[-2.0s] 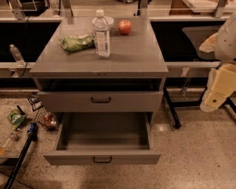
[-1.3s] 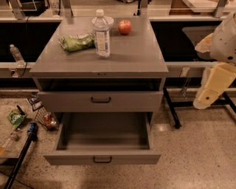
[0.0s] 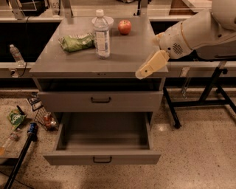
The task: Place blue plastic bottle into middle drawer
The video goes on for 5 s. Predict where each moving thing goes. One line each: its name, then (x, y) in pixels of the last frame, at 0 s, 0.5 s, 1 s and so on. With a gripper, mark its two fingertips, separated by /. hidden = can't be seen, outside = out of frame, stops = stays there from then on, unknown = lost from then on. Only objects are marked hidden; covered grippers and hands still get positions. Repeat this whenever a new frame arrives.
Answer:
clear plastic water bottle: (102, 36) (102, 36) (102, 36) (102, 36) (102, 36) (104, 35) (105, 34) (116, 35) (124, 44) (118, 67) (111, 88)
robot gripper: (138, 76)/(153, 41) (125, 65)/(140, 32) (113, 55)/(127, 24) (106, 48)/(122, 23) (96, 46)/(114, 26) (96, 43)/(108, 28) (97, 40)/(102, 30) (106, 42)/(112, 31) (112, 52)/(118, 39) (107, 76)/(113, 62) (101, 96)/(105, 83)

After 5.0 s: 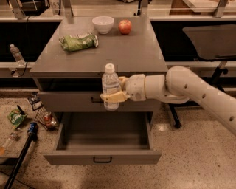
clear plastic water bottle: (111, 88) (112, 92) (112, 102) (113, 115) (113, 125) (111, 126) (109, 127) (106, 128) (106, 130) (106, 132) (105, 133)
robot gripper: (101, 96)/(105, 83) (101, 99)/(106, 87) (102, 109)/(107, 97) (103, 121)/(108, 110) (104, 131)/(109, 120) (103, 132)/(107, 120) (101, 132)/(105, 121) (98, 135)/(103, 123) (99, 137)/(103, 125) (99, 139)/(103, 126) (98, 141)/(104, 124)

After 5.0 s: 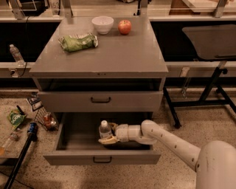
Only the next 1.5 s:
robot gripper: (98, 141)/(104, 124) (102, 146)/(109, 122) (110, 141)/(115, 124) (116, 134)/(120, 127)

